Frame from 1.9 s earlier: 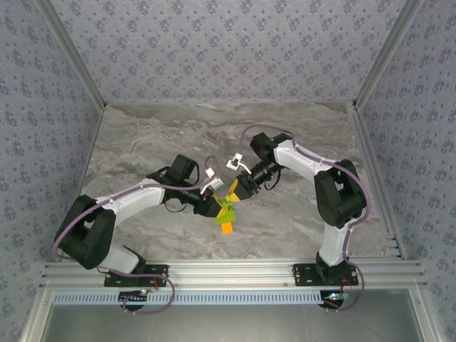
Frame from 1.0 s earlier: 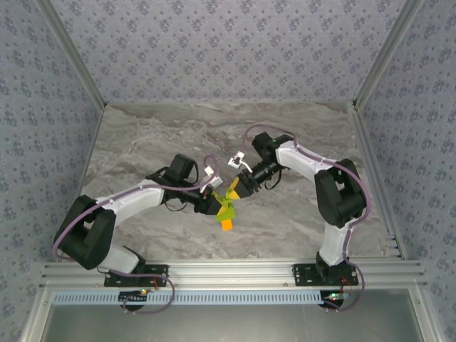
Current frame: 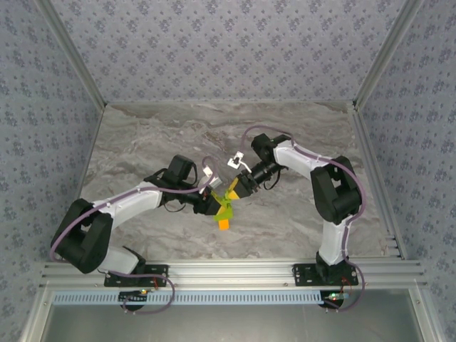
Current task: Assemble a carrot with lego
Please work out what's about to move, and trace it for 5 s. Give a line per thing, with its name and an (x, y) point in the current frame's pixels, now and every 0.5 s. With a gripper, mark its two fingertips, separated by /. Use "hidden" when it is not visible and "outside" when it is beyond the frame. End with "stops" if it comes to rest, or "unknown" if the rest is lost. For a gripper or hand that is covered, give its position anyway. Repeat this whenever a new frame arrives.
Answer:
green and orange lego carrot: (223, 212) (223, 209) (220, 202) (217, 196) (221, 200) (226, 208) (227, 209) (226, 209) (225, 211) (223, 213) (221, 213)
small green lego brick: (228, 196) (229, 192) (237, 186) (245, 179) (242, 176) (235, 185) (235, 191) (234, 193) (232, 195) (230, 197) (228, 197)
robot's left gripper: (221, 204)/(223, 208) (222, 200)/(224, 205) (223, 197)/(225, 202) (216, 190)/(219, 194) (218, 193)/(220, 197) (227, 202)/(228, 207) (227, 202)/(228, 207) (227, 202)/(228, 207) (226, 202)/(227, 207) (223, 204)/(224, 208) (221, 203)/(223, 207)
robot's right gripper: (230, 197)/(230, 195) (231, 194)/(230, 192) (232, 192)/(232, 189) (245, 182)/(245, 179) (242, 179)/(242, 177) (235, 187)/(234, 184) (237, 193)/(236, 191) (234, 195)/(233, 192) (234, 197)/(233, 194) (231, 199)/(231, 196) (229, 200)/(229, 196)

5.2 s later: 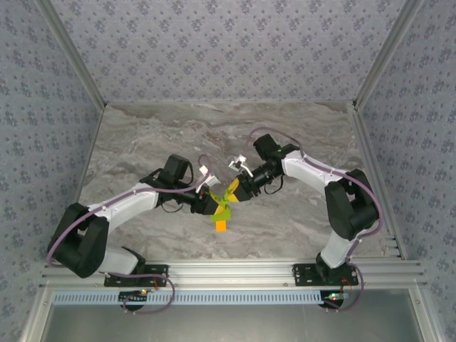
green and orange lego carrot: (221, 213) (219, 212) (218, 213) (215, 198) (221, 195) (227, 190) (227, 184) (226, 183) (229, 185) (228, 186) (225, 189)
small green lego brick: (227, 197) (227, 197) (227, 198) (224, 182) (229, 180) (235, 177) (231, 172) (230, 171) (232, 173) (232, 174) (229, 176)
robot's left gripper: (220, 203)/(222, 207) (219, 202)/(221, 206) (219, 202)/(221, 206) (214, 188)/(217, 192) (219, 188)/(222, 192) (222, 187)/(227, 192) (220, 179)/(226, 184) (221, 181)/(227, 185) (223, 182)/(231, 187) (220, 185)/(237, 197) (204, 181)/(222, 195)
robot's right gripper: (229, 200)/(228, 196) (229, 201)/(228, 197) (229, 202)/(228, 198) (229, 203)/(229, 197) (238, 184)/(245, 172) (247, 180)/(259, 170) (249, 179)/(262, 169) (249, 180)/(262, 171) (250, 180)/(262, 171) (246, 180)/(261, 171) (228, 181)/(244, 174)

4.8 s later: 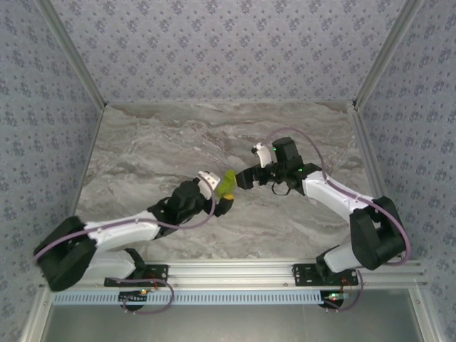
small green lego brick: (231, 174) (227, 179) (227, 179) (227, 178) (227, 178) (226, 178) (227, 178) (233, 177) (239, 177) stops
robot's left gripper: (213, 182)/(231, 196) (181, 176)/(203, 188) (177, 180)/(199, 190) (176, 180)/(199, 190) (176, 180)/(198, 190) (176, 180)/(198, 190) (175, 180)/(198, 189) (175, 180)/(197, 190) (161, 177)/(186, 183) (113, 179)/(135, 171) (128, 165)/(152, 163)
robot's right gripper: (235, 178)/(251, 171) (221, 179)/(239, 173) (223, 179)/(241, 174) (223, 179)/(242, 173) (224, 178)/(242, 173) (224, 179)/(243, 172) (222, 179)/(242, 171) (224, 171)/(245, 164) (231, 157)/(253, 150) (299, 156)/(324, 156) (312, 153)/(338, 156)

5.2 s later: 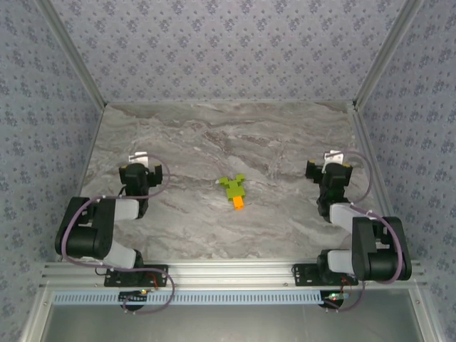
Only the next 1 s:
robot's right gripper: (314, 161)/(340, 164) (305, 166)/(330, 168) (304, 163)/(329, 164)

